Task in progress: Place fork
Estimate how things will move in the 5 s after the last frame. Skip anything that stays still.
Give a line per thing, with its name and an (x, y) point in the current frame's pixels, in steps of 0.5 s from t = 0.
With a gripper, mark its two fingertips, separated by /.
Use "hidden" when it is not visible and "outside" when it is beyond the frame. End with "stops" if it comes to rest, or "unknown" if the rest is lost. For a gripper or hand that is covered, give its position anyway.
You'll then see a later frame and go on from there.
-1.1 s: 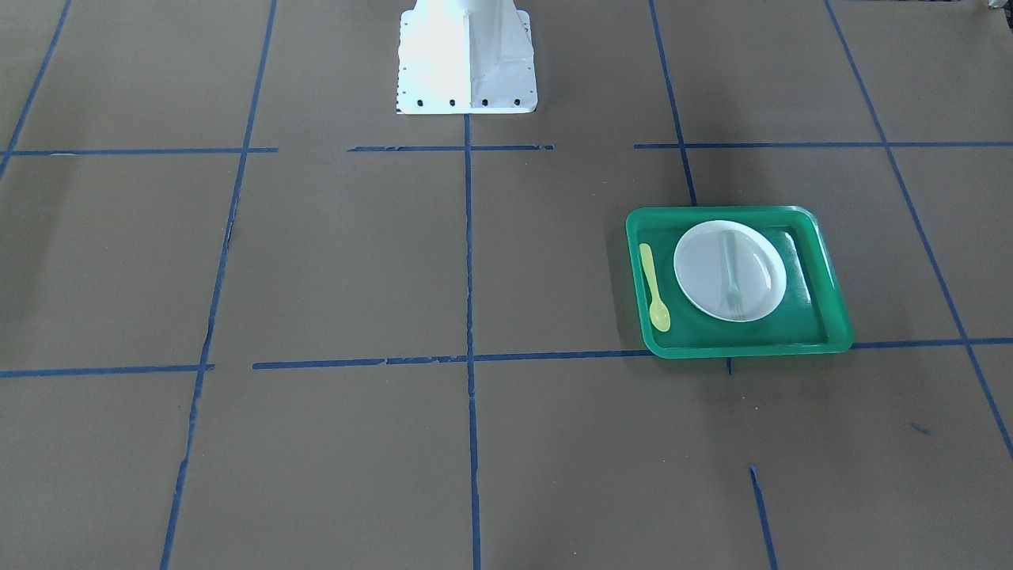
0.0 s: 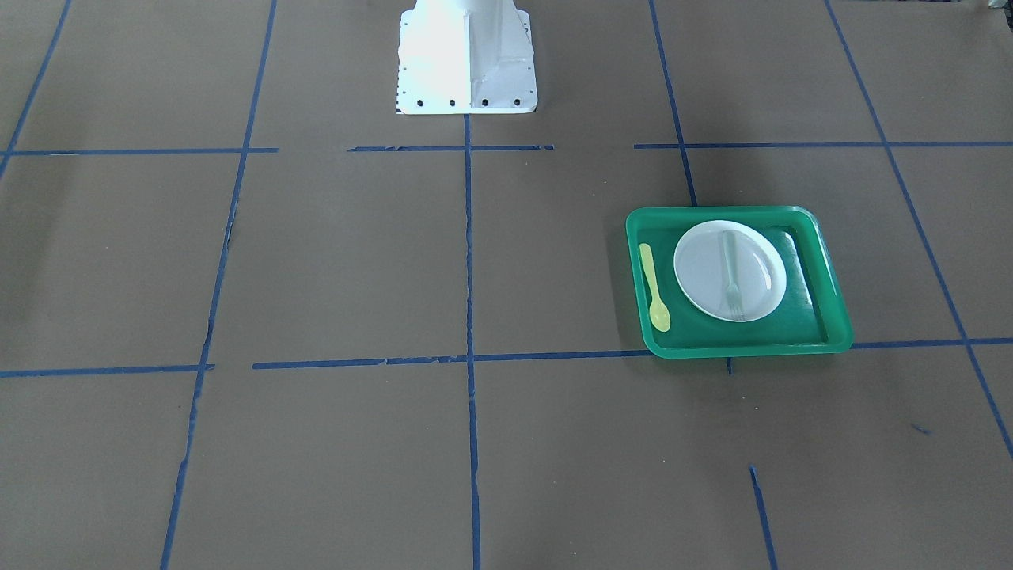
pale plastic fork: (731, 272) (731, 272) (731, 272) (731, 272) (731, 272) (731, 272) (731, 272) (726, 270) (737, 272) (780, 283) (792, 290)
black robot gripper: outside outside (778, 253)/(836, 262) (723, 261)/(772, 266) (716, 260)/(757, 264) (714, 260)/(751, 263) (715, 261)/(750, 263) (715, 254)/(738, 256) (727, 252)/(742, 254) (764, 262)/(780, 263) (780, 267)/(800, 267)

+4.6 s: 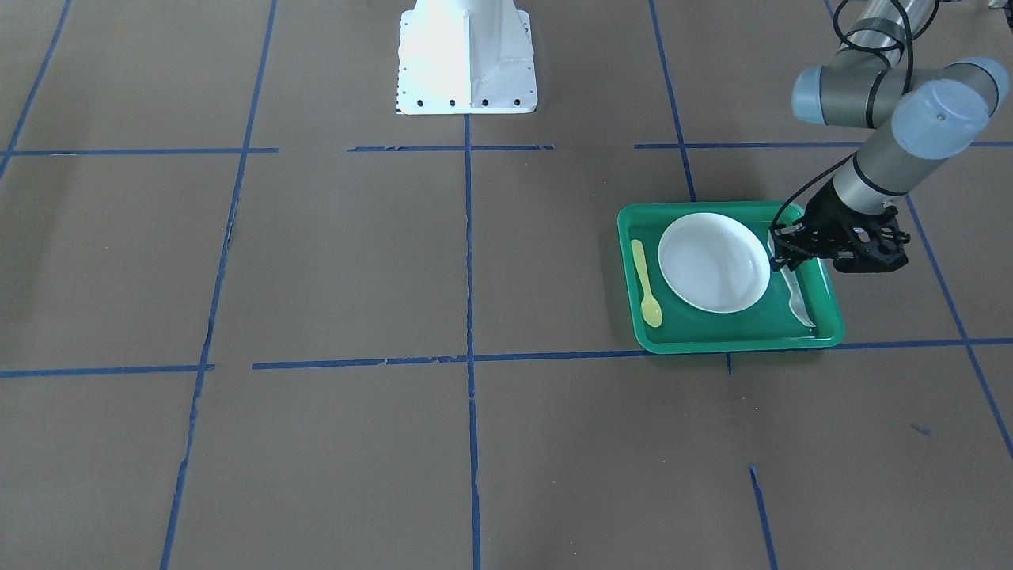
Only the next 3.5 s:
black robot gripper: (774, 264)/(790, 266) (782, 268)/(803, 268) (788, 268)/(823, 268) (805, 262)/(861, 265) (850, 261)/(912, 266) outside outside outside

